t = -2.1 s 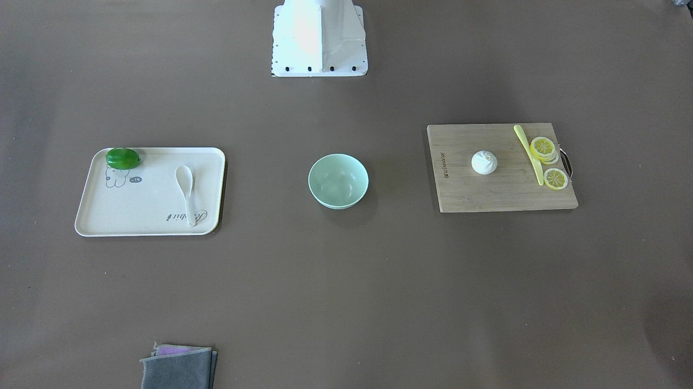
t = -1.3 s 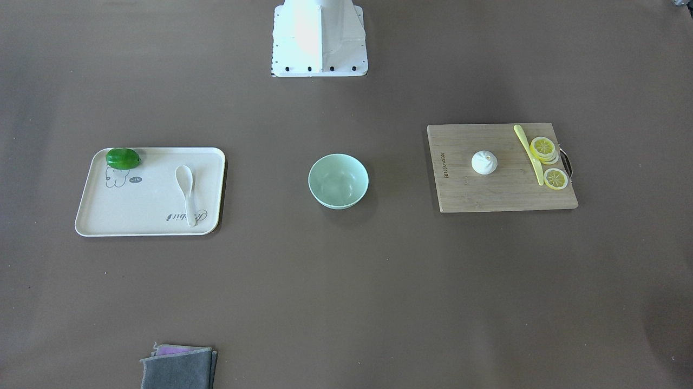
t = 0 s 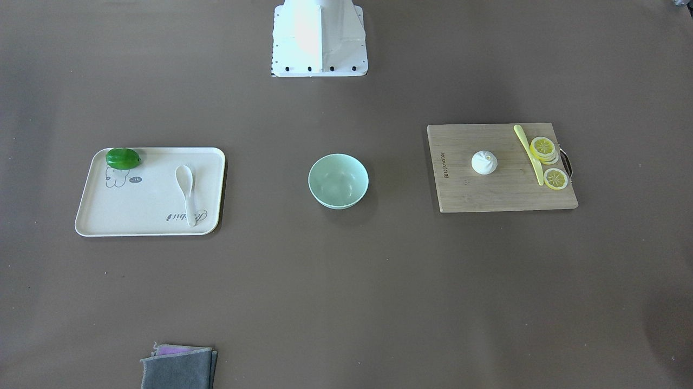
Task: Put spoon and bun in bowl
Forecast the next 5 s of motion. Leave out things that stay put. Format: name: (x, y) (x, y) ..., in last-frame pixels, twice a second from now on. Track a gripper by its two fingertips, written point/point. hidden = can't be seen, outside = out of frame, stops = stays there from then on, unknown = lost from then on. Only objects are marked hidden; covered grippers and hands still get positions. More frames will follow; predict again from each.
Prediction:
white ceramic spoon: (187, 191) (187, 191) (187, 191) (187, 191) (187, 191) (187, 191) (187, 191) (187, 192) (186, 193) (198, 193) (222, 190)
robot's left gripper: outside outside (688, 197)/(639, 185) (649, 216)/(604, 201) (644, 217)/(600, 202) (633, 217)/(591, 201) (632, 217)/(589, 201) (632, 217)/(589, 201) (632, 217)/(589, 201) (612, 216)/(571, 202) (542, 200)/(505, 186)
robot's right gripper: outside outside (2, 161)/outside (102, 183)/(54, 195) (161, 194)/(117, 203) (189, 200)/(148, 210) (202, 197)/(165, 207) (201, 199)/(173, 206) (192, 203)/(185, 204) (197, 204)/(190, 206) (221, 202)/(214, 202)

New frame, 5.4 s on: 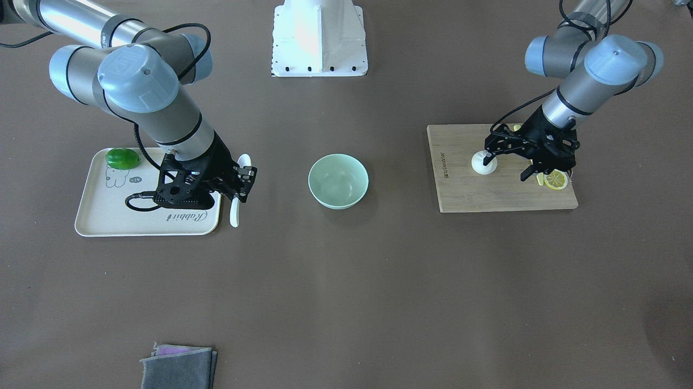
white ceramic spoon: (239, 188) (258, 183) (276, 177) (294, 174) (313, 183) (331, 193) (336, 193) stops
white steamed bun: (484, 162) (481, 159) (478, 156) (473, 154) (461, 155) (448, 157) (416, 154) (381, 154) (346, 170) (329, 176) (330, 174)
robot's left gripper: (521, 178)/(487, 164) (499, 170)/(466, 156) (493, 167)/(473, 158) (479, 155)/(474, 152) (461, 156)/(456, 153) (452, 159)/(448, 157) (442, 161)/(437, 159) (376, 154)/(372, 152) (332, 172)/(327, 171) (342, 184)/(327, 179) (389, 194)/(351, 181)
robot's right gripper: (244, 199)/(236, 199) (267, 193)/(260, 192) (285, 187)/(277, 186) (300, 182)/(293, 182) (320, 196)/(312, 196) (336, 201)/(329, 201) (342, 203)/(325, 202) (294, 209)/(253, 207) (218, 212)/(176, 212) (190, 212)/(147, 213) (139, 213)/(93, 218)

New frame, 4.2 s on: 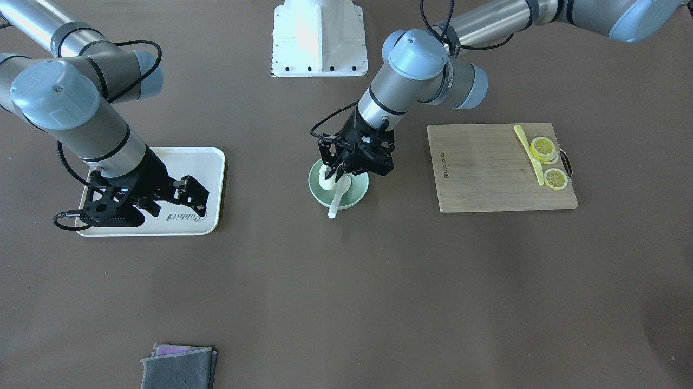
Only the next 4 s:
robot's left gripper: (334, 178)/(329, 177) (356, 188)/(324, 177) (455, 203)/(414, 189) (646, 208)/(595, 192) outside outside outside outside outside
robot's right gripper: (203, 212)/(161, 213) (173, 213)/(128, 216) (97, 211)/(50, 217) (25, 207)/outside outside outside outside stops

